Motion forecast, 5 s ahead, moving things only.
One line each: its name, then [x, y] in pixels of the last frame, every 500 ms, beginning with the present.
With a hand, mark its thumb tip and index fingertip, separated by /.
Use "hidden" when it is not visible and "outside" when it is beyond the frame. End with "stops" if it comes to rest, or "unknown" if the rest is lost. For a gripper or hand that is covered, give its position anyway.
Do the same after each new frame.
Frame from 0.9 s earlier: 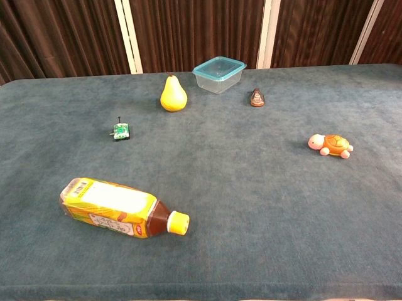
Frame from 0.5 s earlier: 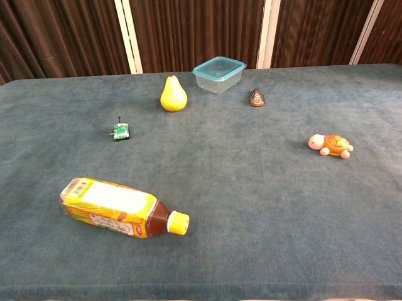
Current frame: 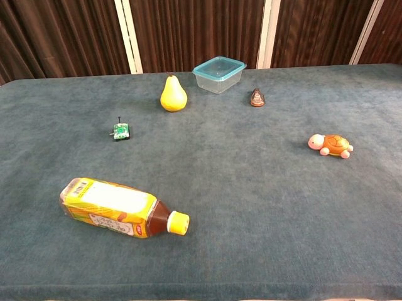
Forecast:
five-fingered robot hand: outside [390, 123]/[382, 96] [363, 140]/[356, 118] [344, 149]/[340, 132] [340, 148]/[339, 136] [344, 147]/[345, 137] [352, 148]/[347, 127] [356, 152]/[349, 123] [349, 150]/[345, 128] [344, 145]/[342, 133] [344, 143]/[342, 135]

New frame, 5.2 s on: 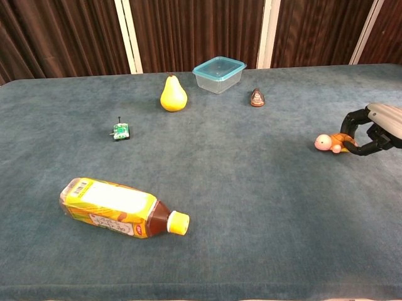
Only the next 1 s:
orange and pink toy turtle: [336, 143] [337, 152] [337, 154]
five-fingered robot hand: [344, 143]/[343, 135] [355, 163]/[369, 145] outside

